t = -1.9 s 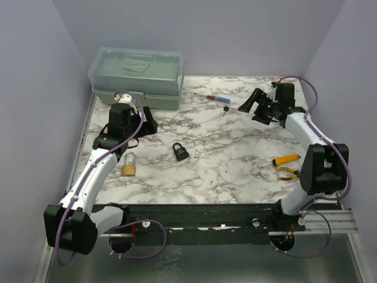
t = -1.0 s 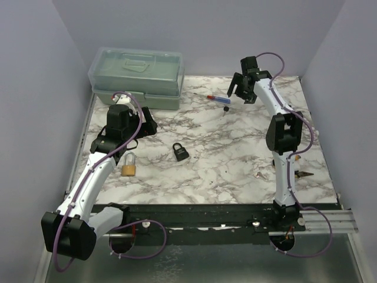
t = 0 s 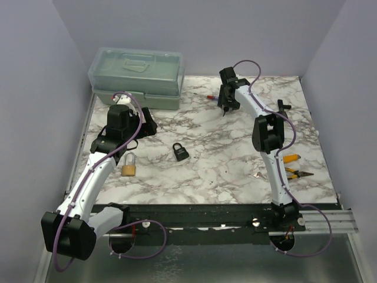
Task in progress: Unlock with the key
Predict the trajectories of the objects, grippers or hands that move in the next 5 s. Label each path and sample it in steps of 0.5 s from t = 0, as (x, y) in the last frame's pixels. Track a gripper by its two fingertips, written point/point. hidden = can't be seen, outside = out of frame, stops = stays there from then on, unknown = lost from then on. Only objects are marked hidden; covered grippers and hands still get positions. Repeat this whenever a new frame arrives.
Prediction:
black-headed key: (226, 110) (226, 110) (226, 110) (224, 117) (222, 124) (222, 124) (224, 125) (224, 125) (223, 124) (215, 124) (201, 131)
robot's left gripper: (137, 128)/(156, 125) (137, 128)/(156, 125) (137, 128)/(156, 125) (140, 129)/(158, 126) (160, 129)/(175, 129) (195, 138)/(207, 141) (210, 132)/(219, 135) (217, 127)/(225, 130) (222, 126)/(222, 126) (208, 123)/(208, 123) (195, 135)/(195, 135)
robot's right gripper: (221, 108)/(232, 110) (224, 109)/(230, 109) (225, 109)/(229, 109) (227, 117)/(230, 118) (222, 122)/(225, 124) (223, 118)/(226, 121) (225, 120)/(227, 123) (225, 120)/(227, 123) (226, 120)/(228, 123) (222, 115)/(234, 122) (216, 134)/(222, 125)

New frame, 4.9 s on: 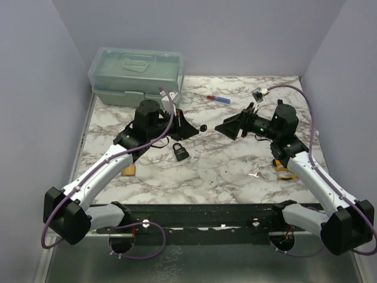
black-headed key: (201, 129) (201, 139) (201, 145) (203, 144) (204, 144) (205, 144) (205, 144) (206, 144) (209, 143) (218, 144) (225, 146)
robot's left gripper: (198, 130)/(198, 130) (194, 143)/(194, 143) (196, 145)/(196, 145) (198, 143)/(198, 143) (200, 143)/(200, 143) (200, 143)/(200, 143) (201, 143)/(201, 143) (201, 143)/(201, 143) (193, 145)/(202, 144) (171, 147)/(187, 143) (169, 150)/(186, 143)
robot's right gripper: (216, 128)/(223, 121) (219, 149)/(218, 138) (216, 147)/(214, 140) (213, 146)/(210, 142) (210, 147)/(207, 145) (208, 146)/(207, 145) (207, 145)/(206, 144) (205, 144)/(205, 144) (209, 143)/(209, 143) (220, 144)/(221, 144) (226, 147)/(227, 147)

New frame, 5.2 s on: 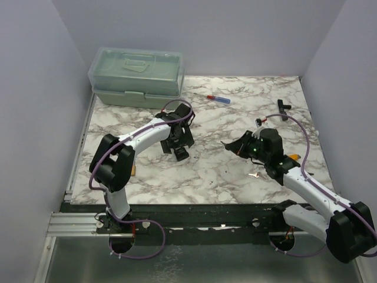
black-headed key: (226, 146) (229, 149) (230, 149) (229, 143) (222, 139) (211, 147) (203, 154) (201, 156) stops
black padlock: (180, 152) (180, 152) (180, 152) (186, 140) (187, 136) (186, 142) (186, 147) (185, 148) (185, 150) (183, 151) (181, 153)
robot's left gripper: (171, 152)/(188, 146) (173, 156)/(186, 153) (174, 156)/(185, 153) (183, 142)/(193, 136) (187, 137)/(192, 128) (185, 142)/(190, 132) (188, 150)/(193, 140) (188, 152)/(194, 142) (188, 152)/(193, 143) (186, 154)/(192, 145) (183, 157)/(190, 147)
robot's right gripper: (227, 146)/(228, 146) (229, 149)/(230, 149) (230, 149)/(230, 149) (231, 143)/(231, 143) (224, 139)/(224, 139) (212, 147)/(212, 147) (204, 155)/(204, 155) (203, 156)/(203, 156) (201, 158)/(202, 158) (201, 155)/(202, 155) (200, 154)/(200, 154)

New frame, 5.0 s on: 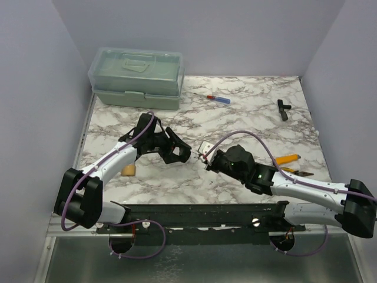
black-headed key: (199, 155) (195, 159) (190, 160) (188, 161) (197, 169) (198, 171) (200, 172) (197, 170) (189, 165) (182, 162) (178, 162)
black padlock: (181, 153) (179, 154) (177, 155) (174, 156) (167, 164) stops
robot's left gripper: (184, 157)/(190, 147) (179, 160)/(186, 149) (178, 161)/(185, 151) (174, 162)/(182, 152) (166, 170)/(175, 162) (165, 170)/(175, 162) (165, 170)/(178, 159) (159, 167)/(175, 154) (168, 162)/(179, 149) (176, 161)/(179, 156) (177, 158)/(177, 158)
robot's right gripper: (200, 154)/(201, 154) (192, 160)/(192, 160) (191, 160)/(191, 160) (189, 161)/(189, 161) (197, 168)/(197, 168) (199, 171)/(200, 171) (201, 172)/(201, 171) (201, 171)/(201, 170) (191, 165)/(191, 164) (180, 162)/(180, 161) (178, 164)/(178, 163)

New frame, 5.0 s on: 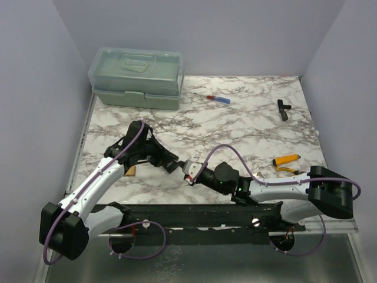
black-headed key: (178, 162) (177, 154) (181, 143) (180, 141) (180, 143) (183, 145) (193, 147) (210, 149) (223, 152) (229, 154) (232, 156)
robot's left gripper: (177, 158)/(177, 158) (175, 146)/(175, 146) (178, 132)/(178, 132) (178, 131)/(178, 130) (178, 133)/(178, 133) (178, 133)/(178, 133) (176, 143)/(181, 135) (159, 156)/(173, 144) (154, 166)/(169, 153) (162, 169)/(177, 159) (166, 168)/(175, 163)
robot's right gripper: (178, 164)/(178, 163) (182, 169)/(193, 154) (184, 155)/(187, 156) (187, 146)/(187, 149) (183, 142)/(183, 143) (180, 144)/(180, 144) (187, 146)/(187, 146) (216, 148)/(217, 148) (226, 154)/(226, 154) (231, 154)/(231, 155) (234, 156)/(234, 156)

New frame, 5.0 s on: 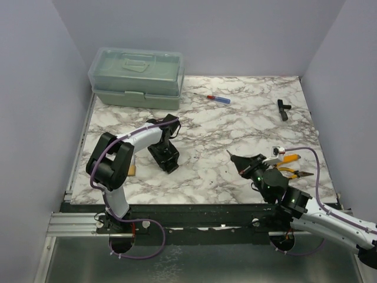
black-headed key: (232, 156) (233, 156) (218, 156) (202, 156) (195, 156) (194, 155) (192, 153) (189, 151) (186, 150) stops
black padlock: (169, 164) (173, 163) (176, 156) (180, 150) (181, 149) (180, 150) (178, 149) (176, 147) (173, 146) stops
robot's left gripper: (166, 168)/(175, 163) (168, 168)/(177, 160) (176, 153)/(183, 145) (180, 151)/(183, 141) (182, 150)/(185, 140) (182, 152)/(185, 142) (181, 152)/(184, 142) (178, 149)/(181, 139) (175, 148)/(178, 138) stops
robot's right gripper: (234, 156)/(234, 156) (236, 156)/(236, 156) (224, 152)/(224, 152) (205, 155)/(206, 155) (198, 155)/(198, 155) (195, 155)/(195, 155) (194, 153)/(194, 153) (190, 151)/(190, 151) (186, 150)/(186, 150) stops

